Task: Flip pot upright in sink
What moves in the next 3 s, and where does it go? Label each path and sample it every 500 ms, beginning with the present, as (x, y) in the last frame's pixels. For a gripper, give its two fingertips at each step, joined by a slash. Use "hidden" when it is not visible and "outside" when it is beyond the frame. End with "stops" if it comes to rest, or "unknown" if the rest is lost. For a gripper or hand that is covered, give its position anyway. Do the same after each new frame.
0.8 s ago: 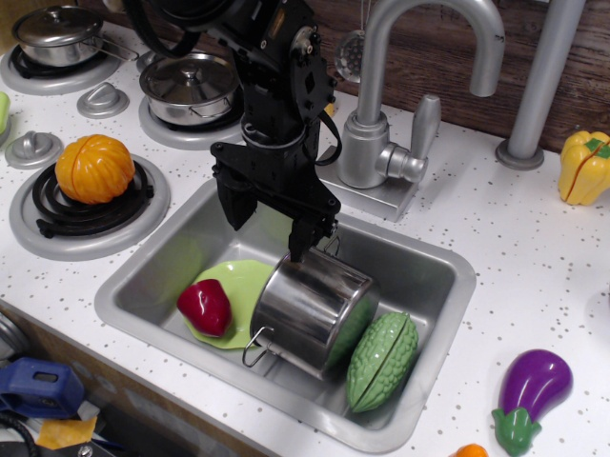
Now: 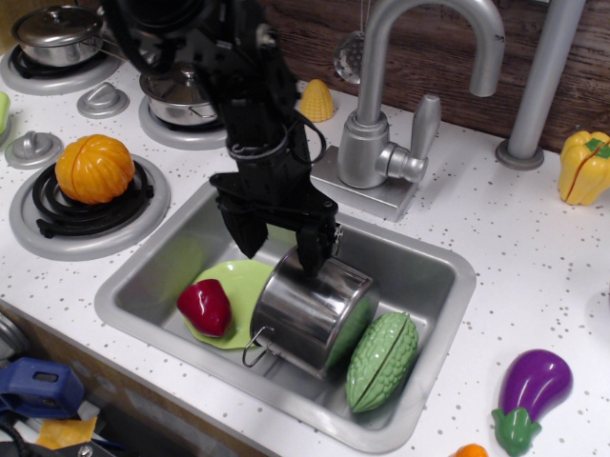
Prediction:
steel pot: (314, 311) (315, 312) (319, 316) (331, 321) (295, 315) (265, 308) (266, 316)
light green plate: (235, 304) (235, 304) (235, 304) (237, 302) (218, 281) (201, 265) (212, 264)
red toy pepper: (205, 308) (205, 308) (204, 308) (196, 313) (176, 321) (167, 325) (167, 325)
black robot gripper: (250, 256)/(311, 275) (270, 280)/(327, 286) (289, 292)/(340, 290) (326, 302)/(355, 298) (316, 311)/(336, 316) (295, 309)/(314, 319) (290, 310)/(326, 318)

